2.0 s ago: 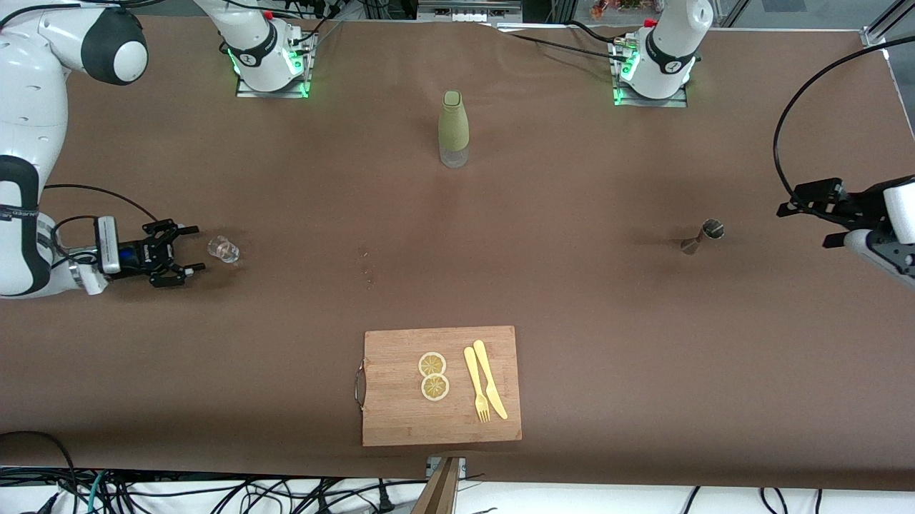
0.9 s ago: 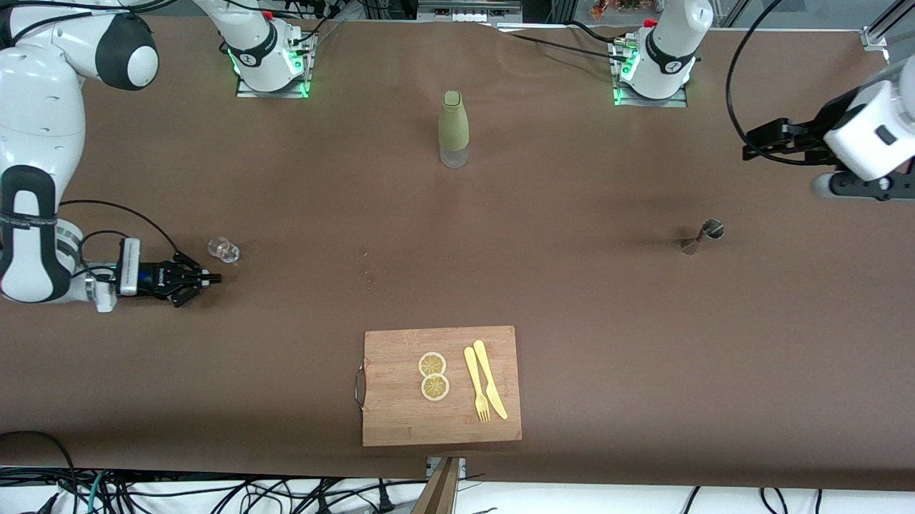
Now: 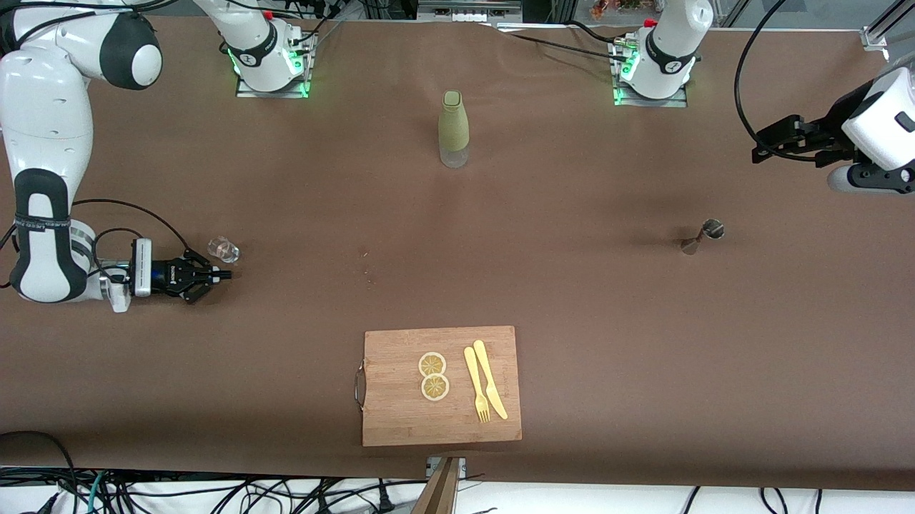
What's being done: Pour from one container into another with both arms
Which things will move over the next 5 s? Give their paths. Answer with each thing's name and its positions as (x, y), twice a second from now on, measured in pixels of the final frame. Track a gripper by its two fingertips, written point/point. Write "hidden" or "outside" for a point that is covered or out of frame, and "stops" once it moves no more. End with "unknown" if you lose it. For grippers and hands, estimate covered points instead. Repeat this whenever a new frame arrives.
robot's left gripper: (756, 157)/(815, 160) (758, 173)/(816, 176) (751, 174)/(809, 178) (745, 178)/(803, 182) (745, 180)/(803, 184) (745, 181)/(803, 185) (745, 181)/(803, 185) stops
robot's right gripper: (231, 274)/(231, 274) (234, 269)/(234, 269) (244, 262)/(244, 262) (250, 262)/(250, 262) (251, 266)/(251, 265) (254, 273)/(254, 273) (243, 289)/(243, 288) (237, 276)/(237, 276) (209, 264)/(209, 264) (215, 288)/(215, 287) (230, 289)/(230, 289)

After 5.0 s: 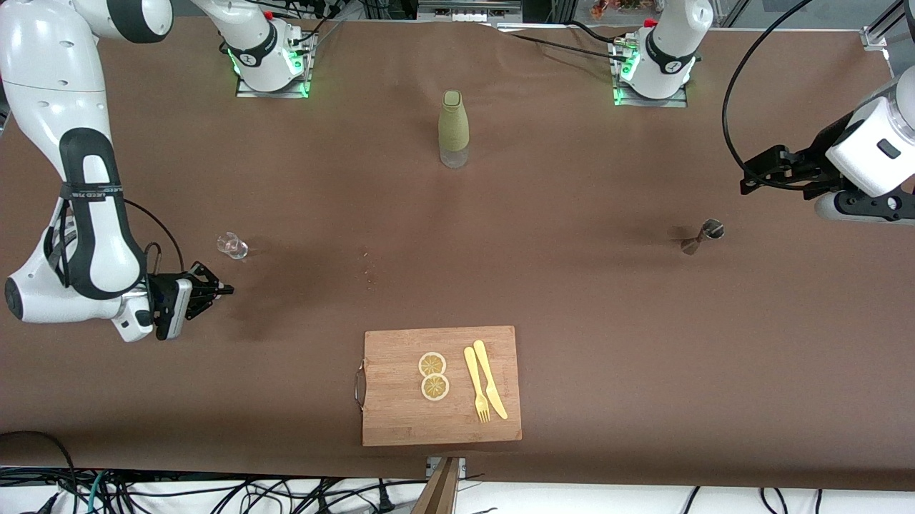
robot's right gripper: (230, 289)/(230, 289) (227, 278)/(228, 278) (219, 267)/(219, 267) (235, 267)/(235, 267) (239, 262)/(239, 262) (246, 260)/(246, 259) (250, 257)/(251, 257) (237, 264)/(237, 264) (232, 265)/(232, 265) (236, 260)/(236, 260) (238, 256)/(239, 256)

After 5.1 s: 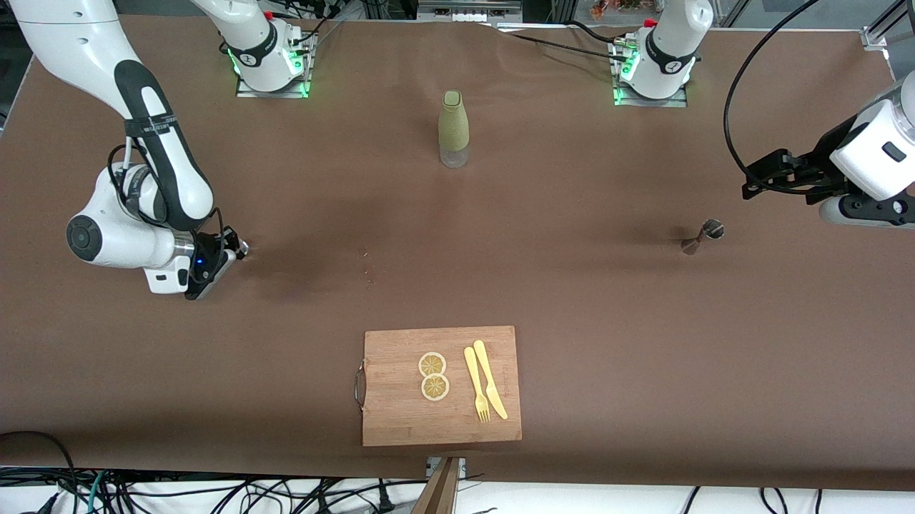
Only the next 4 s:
robot's right gripper: (239, 255)/(239, 255) (242, 252)/(242, 252) (247, 252)/(247, 251) (249, 264)/(250, 263) (219, 257)/(242, 238) (124, 180)/(180, 166) (88, 154)/(147, 150) (46, 159)/(107, 161) (45, 159)/(106, 160)

